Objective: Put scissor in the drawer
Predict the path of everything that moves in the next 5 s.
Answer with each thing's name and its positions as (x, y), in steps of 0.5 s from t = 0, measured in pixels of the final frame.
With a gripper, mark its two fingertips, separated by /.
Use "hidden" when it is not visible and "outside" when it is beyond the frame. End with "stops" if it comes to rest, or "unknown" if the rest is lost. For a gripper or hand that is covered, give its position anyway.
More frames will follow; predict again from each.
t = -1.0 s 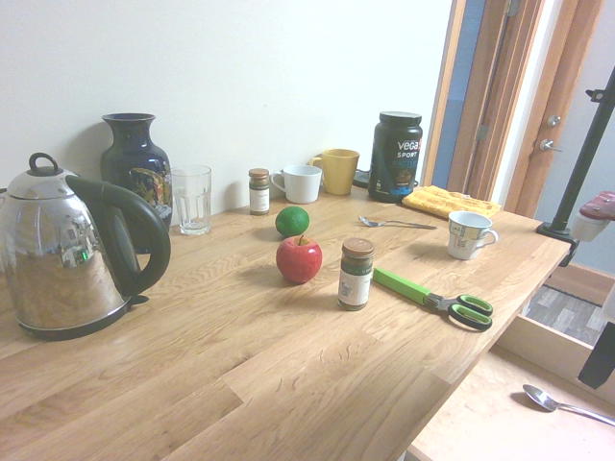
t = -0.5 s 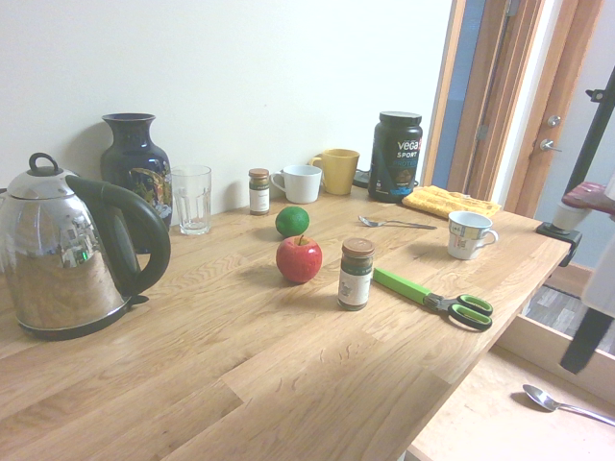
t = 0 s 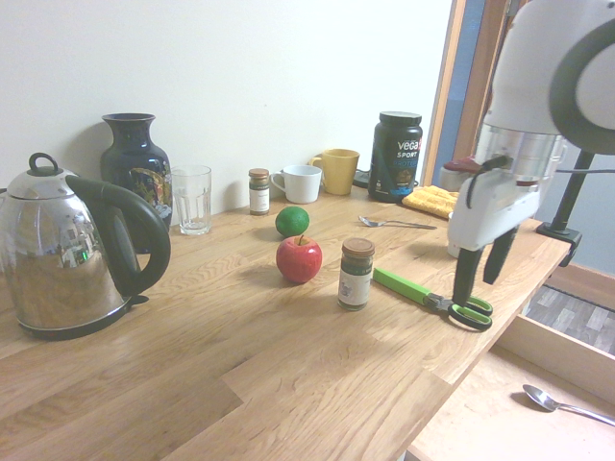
green and black scissors: (437, 302) (437, 302) (437, 302) (437, 302) (439, 304) (440, 306) (432, 288) (421, 266) (422, 245) (462, 243) (536, 285)
robot gripper: (460, 303)/(488, 282) (430, 306)/(460, 283) (421, 316)/(453, 295) (418, 316)/(446, 298) (423, 313)/(439, 304) (425, 313)/(436, 306) (415, 296)/(427, 289) (403, 274)/(416, 267) (401, 253)/(414, 247) (445, 251)/(457, 245) (519, 295)/(528, 287)

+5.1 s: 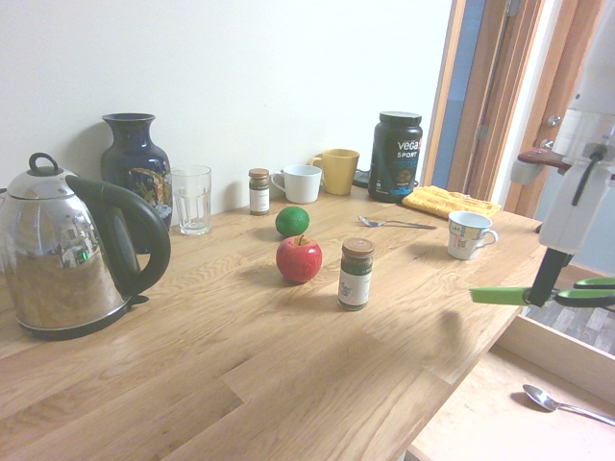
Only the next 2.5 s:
green and black scissors: (552, 296) (560, 325) (586, 337) (580, 371) (565, 411) (551, 452)
robot gripper: (534, 305)/(543, 298) (555, 336)/(563, 327) (590, 347)/(597, 339) outside outside outside

